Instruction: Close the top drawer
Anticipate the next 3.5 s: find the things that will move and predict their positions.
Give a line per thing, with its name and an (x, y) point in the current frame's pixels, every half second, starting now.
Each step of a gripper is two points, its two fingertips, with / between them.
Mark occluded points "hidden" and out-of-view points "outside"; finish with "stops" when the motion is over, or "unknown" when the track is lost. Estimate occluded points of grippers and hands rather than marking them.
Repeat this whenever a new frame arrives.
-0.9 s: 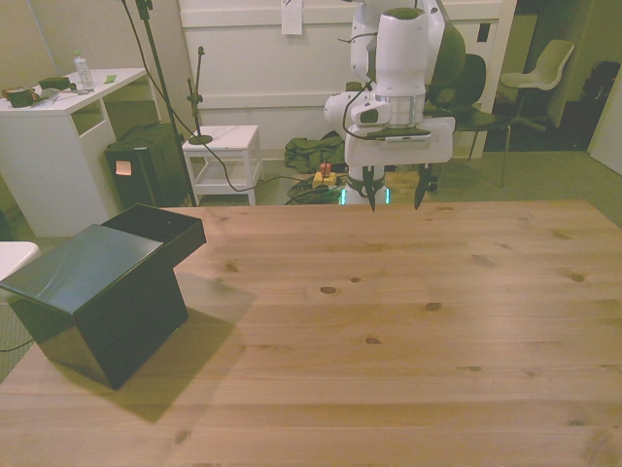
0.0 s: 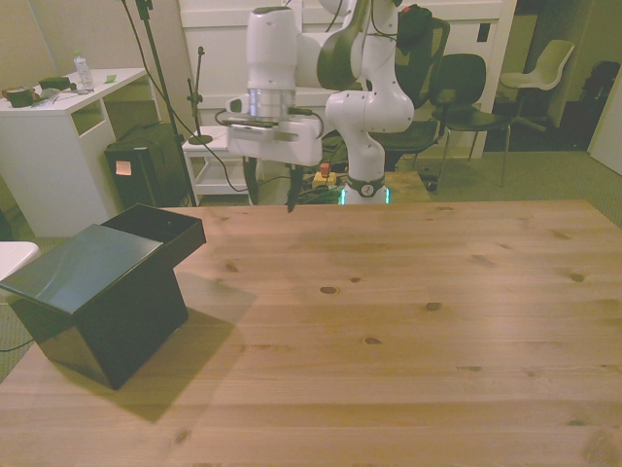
black top drawer: (136, 246) (136, 246) (136, 246) (135, 247) (134, 248) (132, 249) (114, 261) (95, 274)
robot gripper: (256, 205)/(290, 212) (205, 216)/(239, 226) (200, 221)/(227, 231) (197, 223)/(217, 231) (188, 225)/(201, 229) (180, 226)/(185, 228) (165, 235)/(170, 237) (150, 245)/(155, 247)

